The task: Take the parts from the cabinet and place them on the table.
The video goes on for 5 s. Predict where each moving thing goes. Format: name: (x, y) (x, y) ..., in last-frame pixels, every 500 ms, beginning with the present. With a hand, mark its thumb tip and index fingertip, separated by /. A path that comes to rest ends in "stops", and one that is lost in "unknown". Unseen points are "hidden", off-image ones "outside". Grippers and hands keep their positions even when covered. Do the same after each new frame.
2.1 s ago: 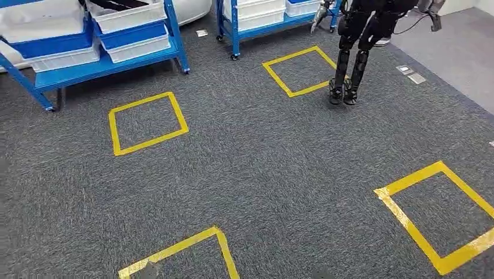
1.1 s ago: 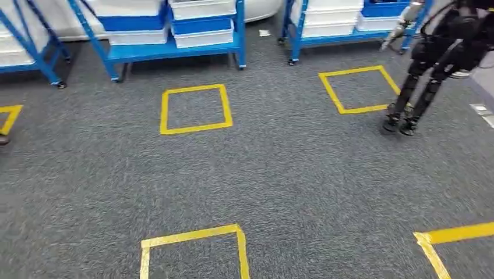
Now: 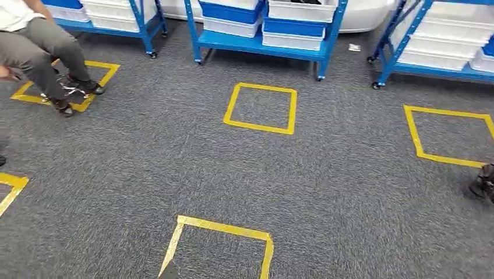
seated person's left hand: (19, 76)/(16, 81) (15, 84)/(13, 89) (9, 91)/(6, 96) outside (17, 80)/(15, 85) (22, 77)/(19, 82) (29, 77)/(27, 82) (31, 82)/(28, 87) stops
humanoid robot's left hand: outside outside (489, 92)/(479, 95) (487, 99)/(475, 105) outside outside outside outside outside outside outside

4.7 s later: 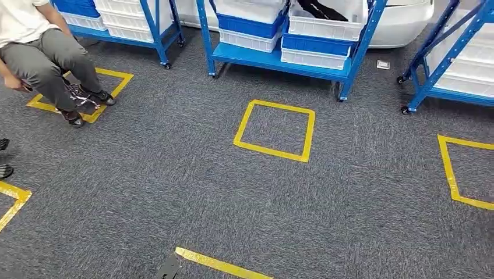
long black plastic part: hidden hidden hidden hidden hidden hidden (471, 171) (433, 66) (375, 38) (350, 37) (310, 34)
standing person's hand: outside outside outside outside outside outside outside (492, 60)/(482, 67) (437, 49)/(427, 55) (409, 41)/(395, 51) (384, 44)/(374, 49)
seated person's left hand: (31, 88)/(28, 92) (34, 83)/(31, 88) (25, 91)/(22, 96) (19, 100)/(15, 104) outside outside outside outside outside outside outside
seated person's right hand: outside outside outside (77, 61)/(81, 65) (70, 66)/(75, 70) (70, 72)/(74, 75) (67, 86)/(72, 91) (69, 93)/(74, 98) (58, 109)/(64, 112) (36, 124)/(42, 126) (4, 150)/(11, 150)

